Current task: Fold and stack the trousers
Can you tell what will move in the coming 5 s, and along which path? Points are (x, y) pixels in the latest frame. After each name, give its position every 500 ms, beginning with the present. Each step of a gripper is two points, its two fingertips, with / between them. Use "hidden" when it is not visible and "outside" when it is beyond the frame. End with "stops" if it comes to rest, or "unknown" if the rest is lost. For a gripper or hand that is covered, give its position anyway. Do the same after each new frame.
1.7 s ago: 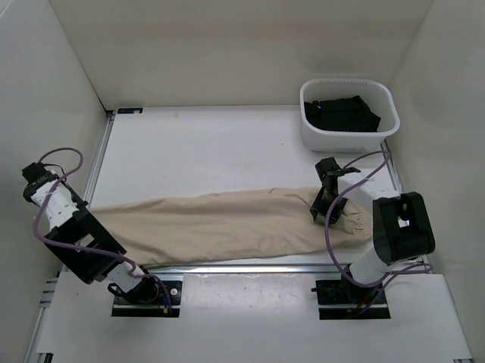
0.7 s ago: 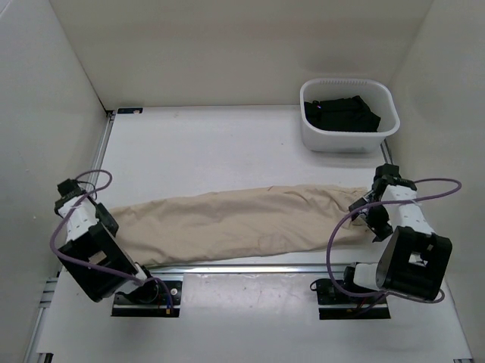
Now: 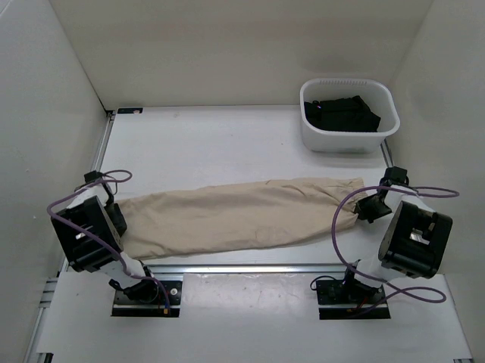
beige trousers: (233, 216) (239, 212) (243, 209) (244, 207) (242, 205) (231, 204) (202, 206) (198, 206) stops
robot's left gripper: (99, 243)/(118, 238) (110, 222)/(130, 218) (109, 220)/(129, 217) stops
robot's right gripper: (356, 216)/(356, 216) (376, 196)/(377, 196) (379, 200)/(379, 200) (368, 209)/(382, 224) (368, 208)/(368, 208) (351, 180)/(353, 181) (221, 176)/(223, 176) (191, 196)/(201, 192) (212, 189)/(213, 188) (231, 200)/(248, 197) (263, 214)/(287, 217)

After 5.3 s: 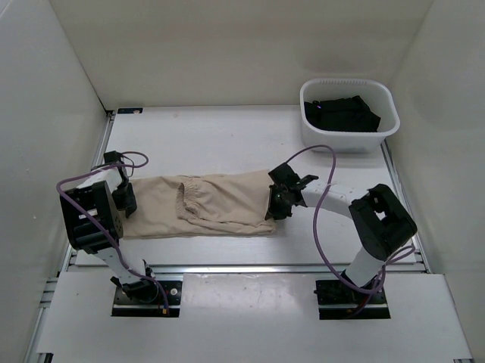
beige trousers: (198, 205) (226, 200) (253, 193) (241, 193) (238, 188) (231, 182) (228, 174) (225, 172) stops
robot's left gripper: (105, 219)/(126, 216) (107, 190)/(132, 184) (141, 195)/(166, 194) (150, 207)/(173, 207) (148, 205)/(171, 205) (163, 171)/(186, 173) (164, 203)/(187, 205) (167, 200)/(189, 201) (178, 152)/(199, 153) (177, 155)/(198, 157) (121, 138)/(149, 136)
robot's right gripper: (267, 217)/(269, 218) (321, 194)/(321, 194) (241, 169)/(241, 169) (210, 178)/(210, 178) (195, 167)/(217, 171) (266, 177)/(289, 187) (264, 172)/(274, 176) (269, 163)/(280, 163) (252, 180)/(252, 180) (263, 189)/(263, 189) (294, 169)/(319, 176)

